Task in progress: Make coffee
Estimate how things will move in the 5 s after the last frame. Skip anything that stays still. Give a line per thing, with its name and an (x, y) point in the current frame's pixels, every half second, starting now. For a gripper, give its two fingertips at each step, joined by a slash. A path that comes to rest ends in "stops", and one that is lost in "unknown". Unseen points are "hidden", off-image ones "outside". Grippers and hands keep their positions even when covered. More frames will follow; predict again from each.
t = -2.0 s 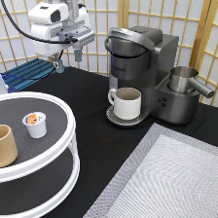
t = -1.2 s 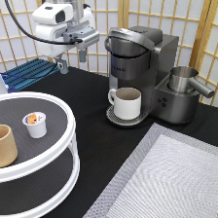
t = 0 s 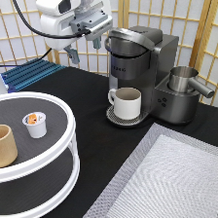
coffee maker lid with silver handle: (131, 42) (131, 42) (131, 41) (132, 35) (133, 31) (134, 27) (136, 23) (137, 21) stops

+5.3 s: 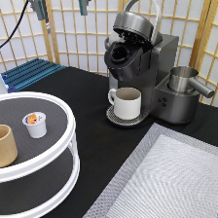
gripper: outside outside outside outside outside outside outside outside outside/(20, 8) outside/(23, 16) (26, 6)/(27, 24)

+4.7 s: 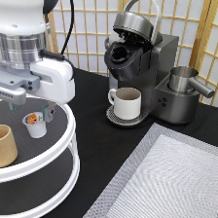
white coffee pod: (35, 125) (35, 125) (33, 124) (33, 119) (37, 99) (45, 68) (55, 49) (71, 39) (87, 28) (101, 15) (107, 25)
gripper: (23, 1)/(24, 18) (27, 9)/(28, 27) (28, 12)/(29, 28) (28, 14)/(28, 24) outside/(29, 3) outside outside outside outside outside outside

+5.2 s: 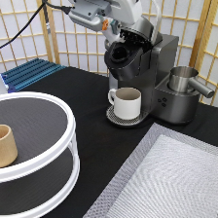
white coffee pod: (111, 30) (116, 35) (117, 42) (118, 48) (119, 50) (122, 51) stops
gripper: outside outside outside outside outside/(133, 2) outside/(139, 4) outside/(141, 13) outside/(125, 8) outside outside outside

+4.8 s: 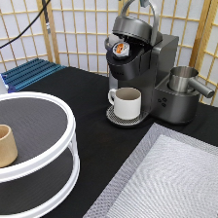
coffee maker lid with silver handle: (135, 24) (135, 24) (134, 25) (133, 29) (132, 36) (131, 38) (131, 37) (131, 37) (131, 38) (131, 39) (131, 41)

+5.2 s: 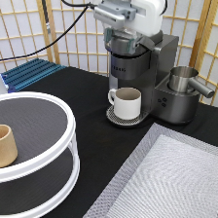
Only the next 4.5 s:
gripper: outside/(132, 2) (126, 4)/(124, 25) (119, 14)/(120, 34) (108, 7)/(113, 28) outside/(99, 5) outside outside outside outside outside

